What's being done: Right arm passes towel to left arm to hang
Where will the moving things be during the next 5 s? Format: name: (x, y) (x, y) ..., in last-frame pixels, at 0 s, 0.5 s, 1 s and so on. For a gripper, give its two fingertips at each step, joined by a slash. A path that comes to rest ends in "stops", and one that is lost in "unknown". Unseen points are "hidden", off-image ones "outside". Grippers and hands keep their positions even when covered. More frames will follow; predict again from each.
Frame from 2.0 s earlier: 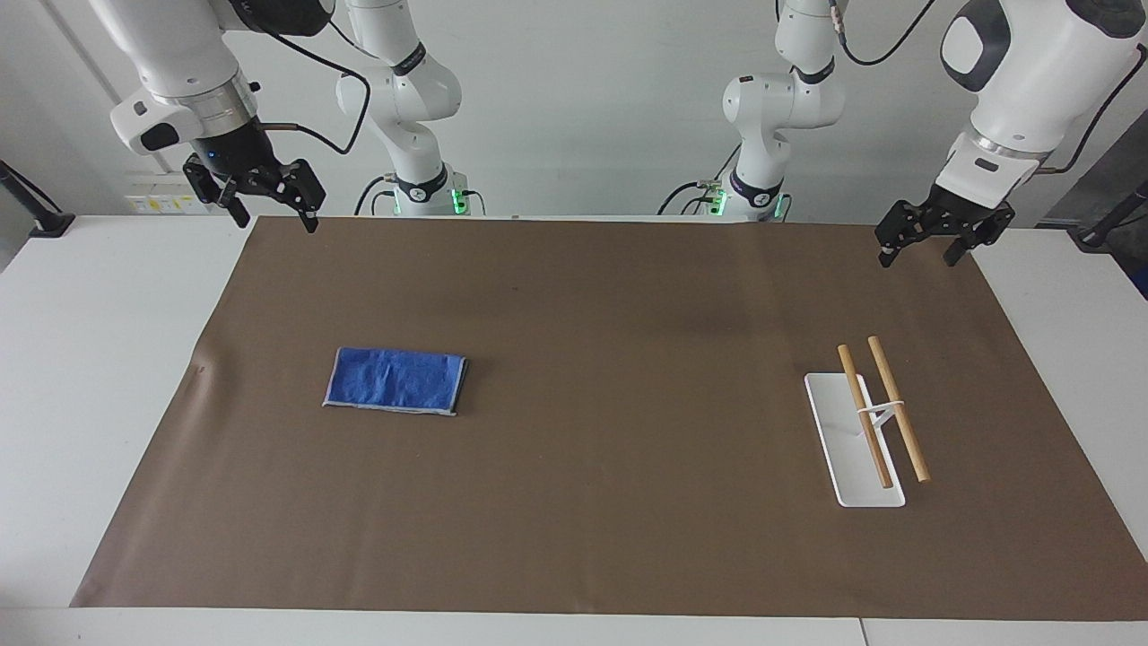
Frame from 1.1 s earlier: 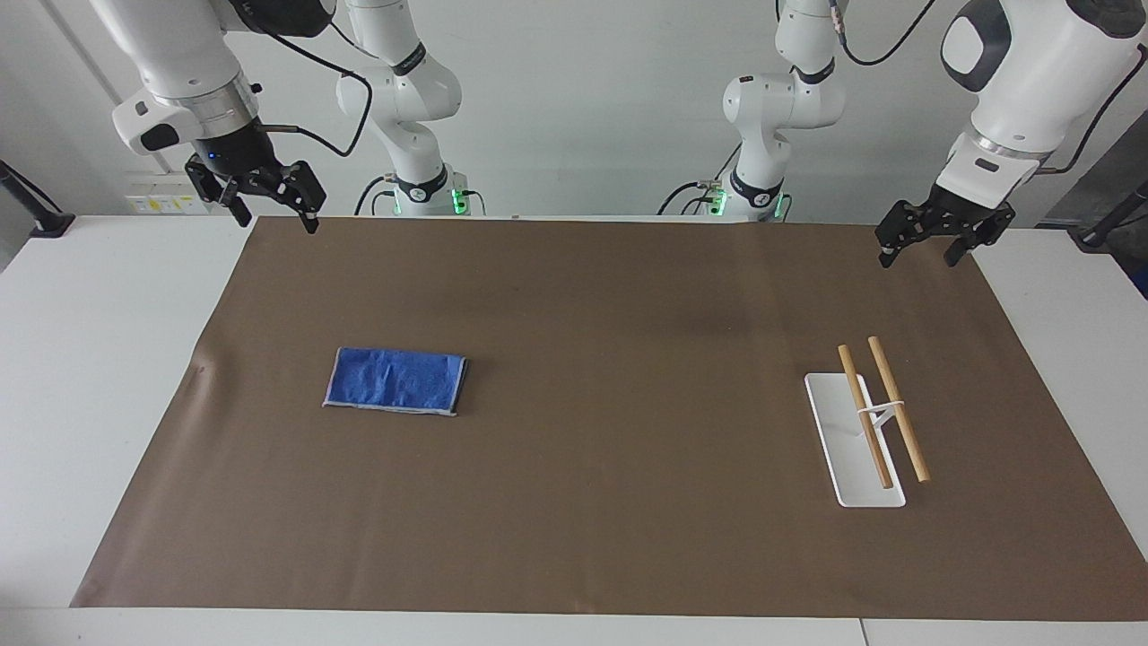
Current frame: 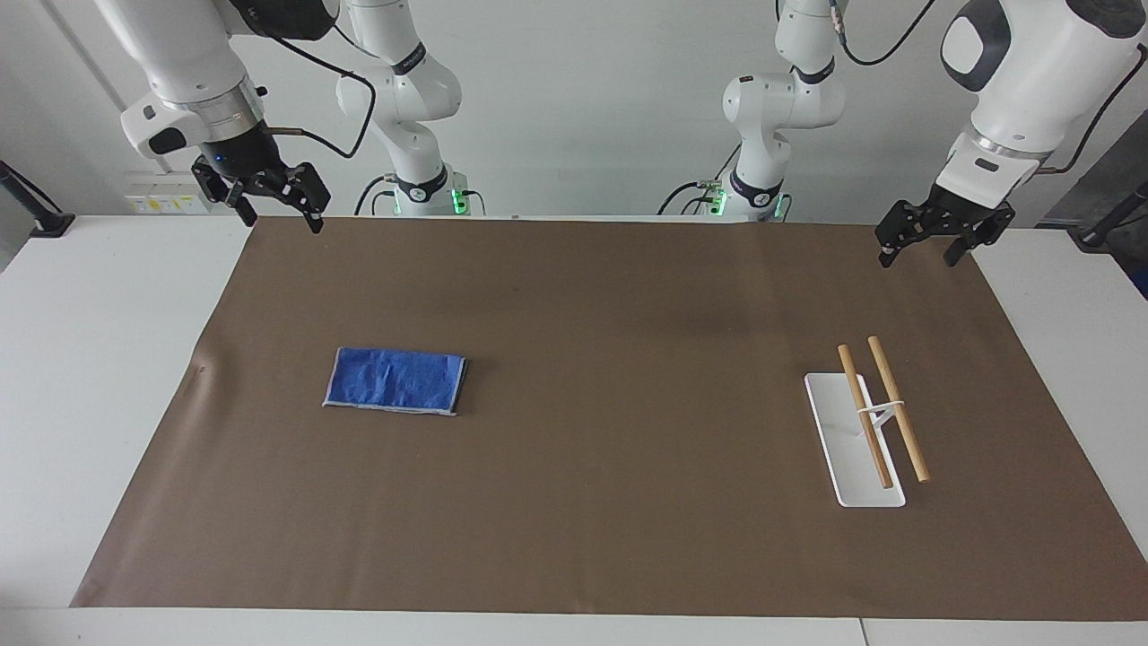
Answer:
blue towel: (395, 380) (395, 380) (395, 380) (395, 380) (395, 380) (395, 380) (396, 381) (399, 383) (411, 385) (466, 389) (534, 367)
robot's right gripper: (257, 223)/(319, 229) (256, 241)/(318, 247) (301, 338)/(360, 341) (341, 370)/(392, 371) (358, 374)/(407, 374) (360, 376)/(409, 373) (366, 377)/(413, 373) (380, 380)/(403, 378) (402, 379)/(404, 378) (446, 373)/(448, 372) (514, 349)/(516, 348)

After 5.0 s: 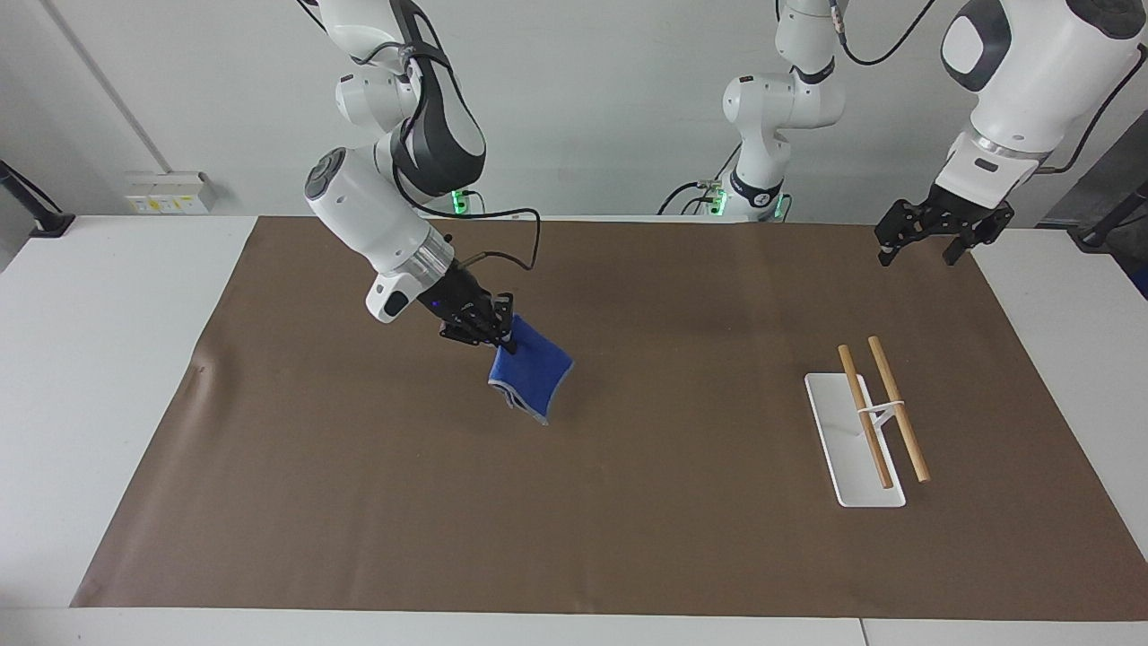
blue towel: (529, 370) (593, 335) (638, 308) (668, 289) (685, 277) (689, 276) (689, 276) (680, 276) (675, 281) (685, 306) (718, 317)
robot's left gripper: (887, 261)/(947, 260) (897, 241)/(957, 238) (861, 250)/(916, 253) (804, 257)/(846, 257) (760, 281)/(785, 267) (731, 283)/(732, 255) (705, 286)/(699, 256) (698, 277)/(697, 274) (697, 276)/(697, 275) (698, 276)/(698, 275) (719, 285)/(719, 285)
robot's right gripper: (510, 351)/(512, 351) (576, 318)/(578, 317) (619, 292)/(620, 291) (652, 274)/(653, 273) (674, 259)/(674, 257) (676, 260)/(676, 258) (675, 260)/(676, 259) (674, 261)/(675, 260) (668, 269)/(670, 266) (603, 327)/(635, 298) (488, 384)/(537, 359)

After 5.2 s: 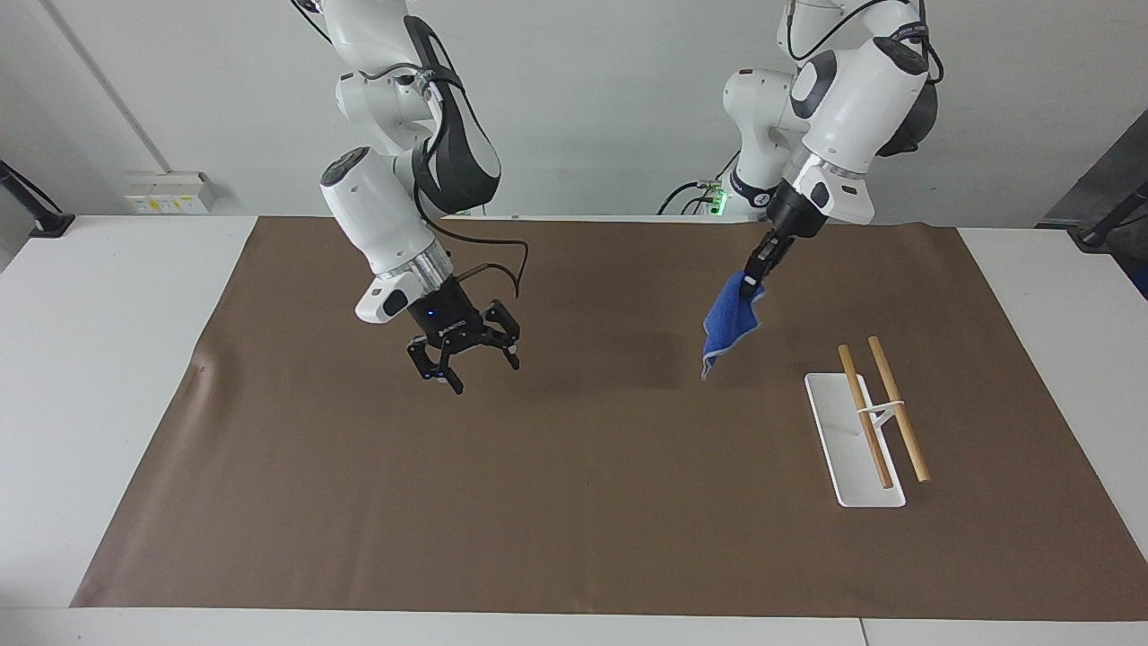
blue towel: (730, 321) (752, 328) (820, 367) (861, 382) (878, 386) (887, 389) (891, 393) (890, 393) (867, 406) stops
robot's left gripper: (739, 292)/(740, 292) (808, 326)/(809, 325) (869, 362)/(869, 362) (919, 369)/(919, 369) (945, 379)/(945, 379) (947, 380)/(947, 379) (963, 374)/(962, 373) (960, 375)/(959, 374) (977, 382)/(954, 360) (998, 375)/(977, 344) (912, 324)/(919, 300)
robot's right gripper: (463, 390)/(515, 367) (414, 369)/(471, 356) (342, 319)/(403, 317) (250, 262)/(311, 269) (233, 229)/(295, 237) (234, 221)/(295, 228) (234, 219)/(296, 227) (241, 219)/(303, 225) stops

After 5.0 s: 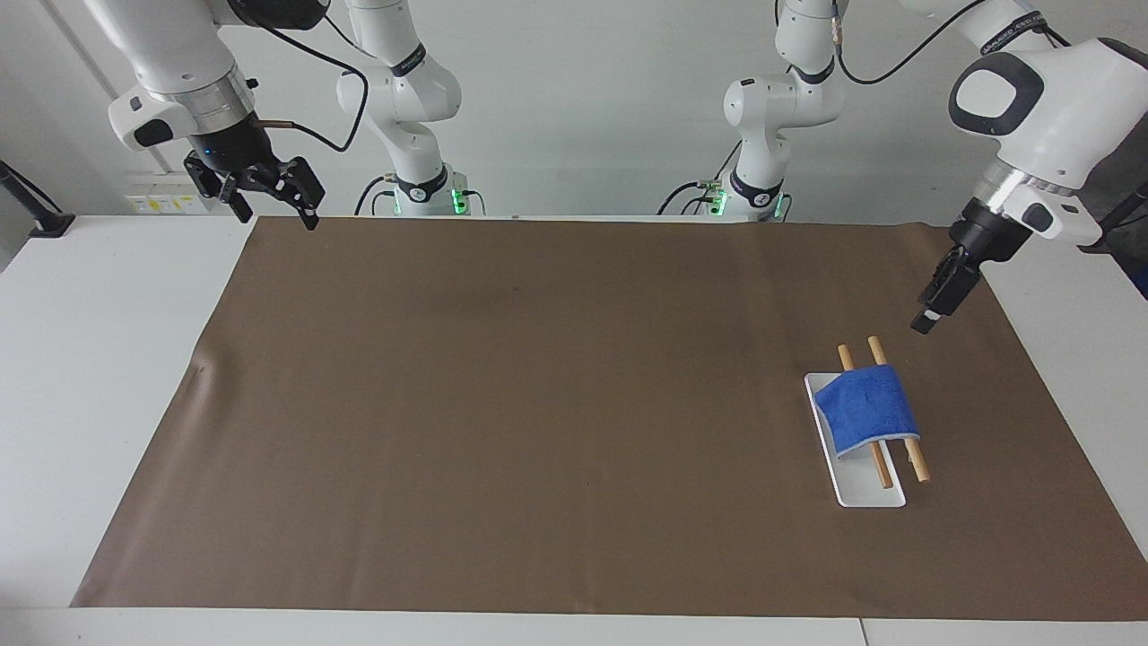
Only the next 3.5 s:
robot's left gripper: (920, 328)/(926, 303) (841, 301)/(879, 284) (831, 274)/(885, 262) (837, 255)/(896, 249) (834, 252)/(894, 248) (835, 252)/(895, 248) (840, 248)/(903, 251) (841, 241)/(906, 245)

